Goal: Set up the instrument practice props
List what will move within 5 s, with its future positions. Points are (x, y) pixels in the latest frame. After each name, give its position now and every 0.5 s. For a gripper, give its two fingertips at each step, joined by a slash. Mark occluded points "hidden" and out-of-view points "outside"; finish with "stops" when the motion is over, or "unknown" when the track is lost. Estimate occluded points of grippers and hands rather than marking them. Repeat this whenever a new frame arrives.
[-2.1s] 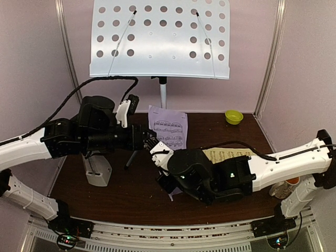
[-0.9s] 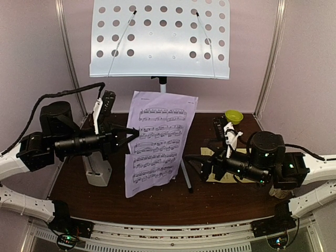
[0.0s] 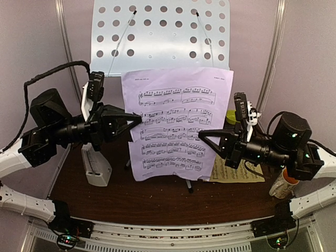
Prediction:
purple sheet music: (175, 124) (198, 94) (209, 84) (213, 72) (214, 67) (213, 62) (214, 51) (210, 37) (201, 26) (190, 17) (186, 18)
left gripper: (142, 120)/(140, 117) (139, 100)/(132, 89) (130, 90)/(119, 77) (120, 85)/(107, 70) (117, 85)/(103, 69) (112, 82)/(99, 66) (105, 72)/(91, 58) (101, 58)/(86, 47) (125, 42)/(113, 35) (125, 32)/(117, 28) (130, 33)/(121, 29)
right gripper: (198, 135)/(201, 132) (218, 108)/(220, 105) (224, 97)/(226, 94) (229, 84)/(231, 81) (230, 78)/(232, 76) (228, 73)/(230, 71) (230, 63)/(232, 60) (229, 47)/(231, 45) (219, 31)/(221, 28) (210, 21)/(212, 19) (207, 21)/(209, 19)

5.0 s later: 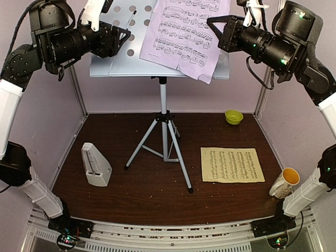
purple sheet music: (186, 18) (184, 20) (179, 20) (174, 21) (156, 23) (141, 22) (132, 27) (130, 28) (128, 28) stops
left gripper: (130, 33)/(121, 29) (130, 33)/(123, 30) (126, 32)/(121, 29) (122, 31)/(119, 29) (121, 31)/(119, 28) (119, 30)/(117, 28) (119, 30)/(117, 28) (119, 30)/(117, 28) (119, 30)/(117, 28) (119, 29)/(115, 27) (117, 24)/(103, 21)
right gripper: (207, 21)/(209, 19) (205, 22)/(207, 20) (200, 21)/(202, 19) (195, 21)/(197, 19) (176, 20)/(178, 18) (161, 16)/(163, 14) (155, 19)/(157, 17) (151, 20)/(153, 18) (147, 21)/(149, 19) (143, 22)/(149, 20) (142, 22)/(169, 12)

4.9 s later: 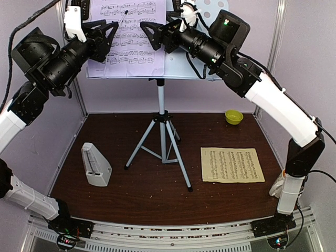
left gripper: (118, 24)/(106, 22) (111, 29)/(92, 23) (116, 73)/(100, 57) (137, 127)/(126, 104) (147, 135)/(135, 113) (150, 137)/(138, 116) (148, 135)/(138, 113) stops
right gripper: (140, 24)/(166, 14) (162, 14)/(189, 6) (200, 46)/(221, 39) (222, 115)/(237, 108) (211, 166)/(220, 159) (198, 191)/(206, 184) (191, 189)/(200, 182) (190, 186)/(200, 179) (195, 185)/(204, 178) (203, 187)/(210, 179) (197, 186)/(206, 179)

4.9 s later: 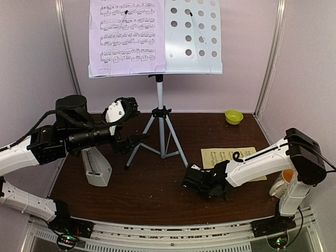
yellow sheet music: (233, 165) (235, 164) (236, 164) (236, 164) (236, 164) (229, 171) (222, 176) (220, 173) (218, 170) stops
left gripper: (150, 135)/(140, 112) (149, 135)/(139, 112) (149, 135)/(139, 112) (149, 135)/(139, 112) (149, 135)/(139, 112) (172, 168)/(165, 150) (193, 197)/(190, 184) (205, 199)/(203, 188) (217, 202)/(217, 192) (217, 197)/(216, 187) (214, 195)/(215, 186)
right gripper: (197, 187)/(206, 179) (196, 183)/(206, 175) (199, 182)/(208, 174) (208, 173)/(209, 163) (203, 170)/(204, 159) (204, 170)/(209, 162) (206, 170)/(215, 164) (211, 170)/(218, 165) (216, 170)/(222, 165) stops

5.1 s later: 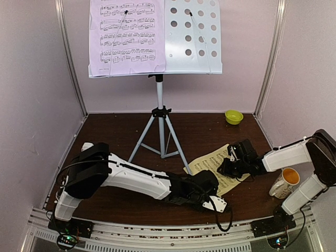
yellow sheet music: (217, 170) (218, 170) (227, 172) (225, 160) (222, 153) (230, 154) (234, 152) (231, 160) (234, 163) (242, 159) (244, 147)
left gripper: (213, 195)/(215, 186) (210, 191)/(213, 184) (212, 185)/(213, 183) (215, 168)/(215, 166) (218, 162)/(218, 160) (218, 167)/(218, 165) (218, 168)/(218, 166) (218, 170)/(218, 167) (216, 174)/(217, 166) (209, 169)/(210, 150) (194, 155)/(186, 139)
right gripper: (217, 171)/(222, 166) (217, 171)/(223, 166) (221, 157)/(230, 149) (235, 162)/(246, 153) (242, 160)/(252, 154) (240, 157)/(250, 149) (241, 148)/(254, 142) (240, 157)/(249, 151) (246, 161)/(250, 157) (249, 151)/(251, 149) (248, 141)/(251, 139)

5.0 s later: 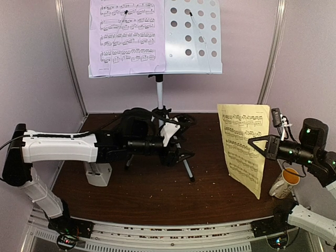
yellow sheet music: (244, 147) (236, 148) (235, 139) (238, 126) (239, 116) (234, 114) (218, 94) (193, 56) (165, 31) (149, 23) (130, 17)
left gripper: (194, 154)/(186, 139) (193, 166)/(186, 147) (198, 154)/(194, 144) (202, 138)/(200, 136) (203, 126)/(201, 124) (202, 115)/(200, 112) (187, 89)/(185, 87) (158, 47)/(156, 45) (129, 23)/(127, 20) (114, 17)/(112, 15) (95, 13)/(94, 11)
right gripper: (248, 141)/(250, 139) (250, 145)/(252, 143) (253, 140)/(255, 137) (256, 128)/(258, 125) (257, 120)/(259, 118) (254, 116)/(256, 114) (242, 117)/(247, 114) (225, 124)/(234, 119) (194, 138)/(209, 133) (174, 141)/(187, 134) (166, 146)/(180, 139)

